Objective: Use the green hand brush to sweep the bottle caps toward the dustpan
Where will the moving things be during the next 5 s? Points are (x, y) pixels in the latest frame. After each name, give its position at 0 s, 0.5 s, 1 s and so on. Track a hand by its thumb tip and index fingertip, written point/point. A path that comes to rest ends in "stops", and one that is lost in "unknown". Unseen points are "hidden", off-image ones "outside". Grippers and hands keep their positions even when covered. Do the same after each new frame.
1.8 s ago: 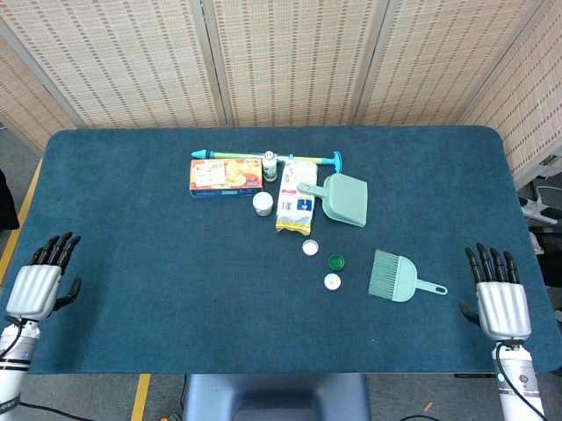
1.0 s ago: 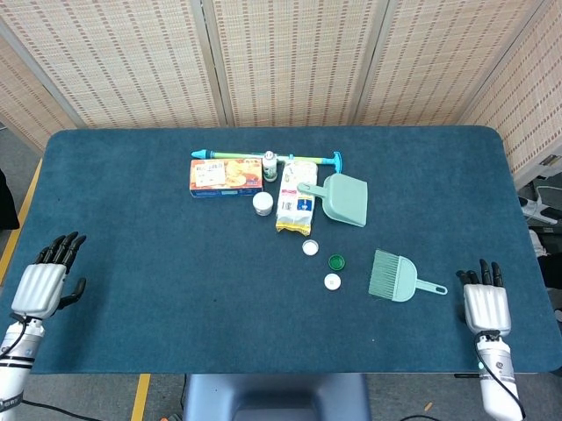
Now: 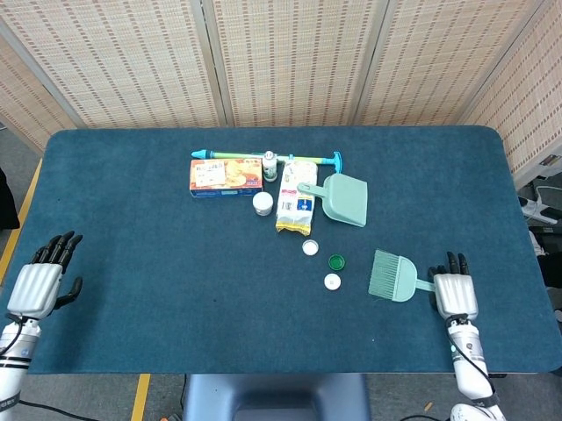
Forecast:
green hand brush: (400, 277) (400, 277) (398, 279) (394, 278) (394, 270) (386, 259) (360, 254) (332, 260) (313, 265) (323, 271) (334, 271)
right robot hand: (432, 296)/(430, 270) (426, 296)/(425, 271) (421, 296)/(420, 272) (418, 293)/(417, 270) (418, 284)/(416, 261) (413, 271)/(407, 248) (393, 263)/(383, 239) (360, 262)/(347, 242) (328, 260)/(317, 245) (336, 255)/(334, 237) (348, 254)/(348, 238)

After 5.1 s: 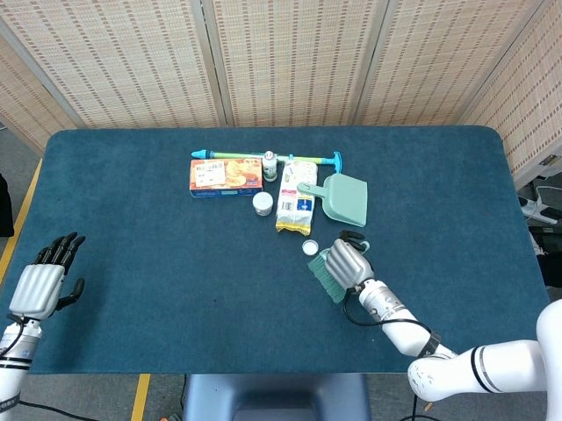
green hand brush: (336, 271) (353, 262) (383, 255) (423, 243) (422, 229) (364, 238) (318, 248) (320, 245) (335, 241) (347, 239) (328, 232)
right robot hand: (350, 254)/(351, 239) (370, 246)/(373, 232) (400, 240)/(404, 226) (442, 232)/(447, 218) (448, 222)/(450, 204) (392, 226)/(392, 208) (343, 231)/(343, 214) (347, 229)/(347, 215) (363, 231)/(365, 216) (373, 227)/(376, 214) (362, 224)/(360, 203)

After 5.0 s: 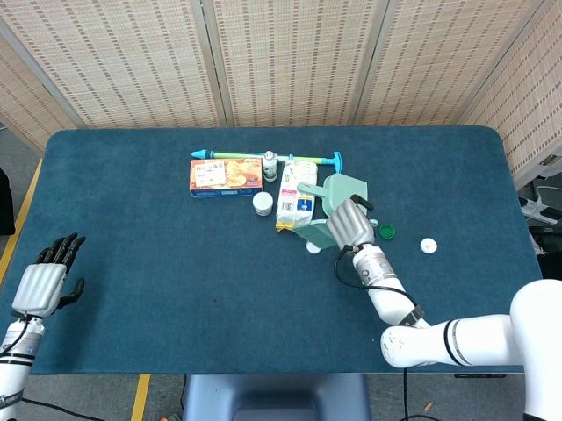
green hand brush: (328, 232) (300, 244) (297, 240) (306, 236) (318, 231) (306, 238) (321, 236) (310, 254) (320, 250) (342, 246) (358, 243)
right robot hand: (362, 224)/(360, 203) (335, 232)/(334, 212) (329, 227)/(327, 212) (338, 224)/(335, 209) (351, 219)/(350, 204) (339, 227)/(339, 209) (357, 235)/(361, 219) (345, 255)/(355, 244) (351, 251)/(361, 241) (373, 246)/(382, 237) (391, 243)/(400, 234)

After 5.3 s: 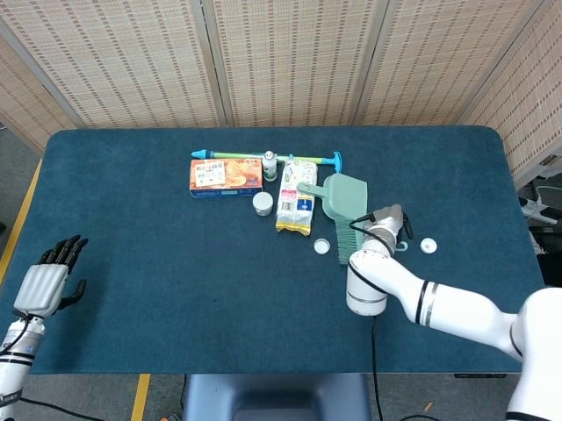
green hand brush: (364, 243) (327, 232) (336, 231) (362, 229) (386, 224) (424, 220) (384, 236) (367, 243) (380, 242) (407, 238) (426, 235)
white bottle cap: (321, 246) hidden hidden (335, 237) (367, 247) (388, 250) (388, 250) (388, 250) (388, 250) hidden hidden
left robot hand: (83, 281)/(87, 239) (83, 282)/(88, 240) (82, 284)/(87, 243) (87, 282)/(91, 241) (86, 283)/(90, 242) (89, 282)/(94, 242) (91, 283)/(96, 242) (90, 283)/(96, 242) (90, 283)/(96, 242) (93, 284)/(99, 243) (95, 284)/(102, 245)
right robot hand: (398, 242)/(408, 233) (364, 239)/(371, 227) (371, 233)/(379, 223) (393, 228)/(403, 218) (421, 222)/(431, 218) (450, 220)/(459, 218) (419, 234)/(425, 222) (401, 243)/(407, 227) (416, 240)/(425, 228) (450, 236)/(460, 228) (470, 234)/(478, 226)

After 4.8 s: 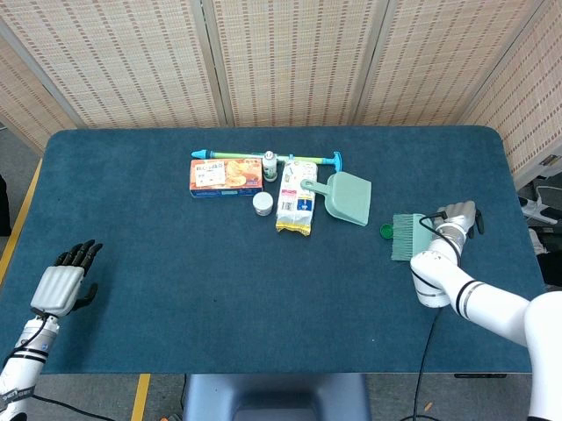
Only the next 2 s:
green hand brush: (421, 237) (434, 233) (387, 248) (364, 258) (362, 267)
right robot hand: (470, 236)/(479, 229) (470, 232)/(478, 221) (419, 253)/(413, 233) (393, 265)/(383, 242) (393, 277)/(383, 255)

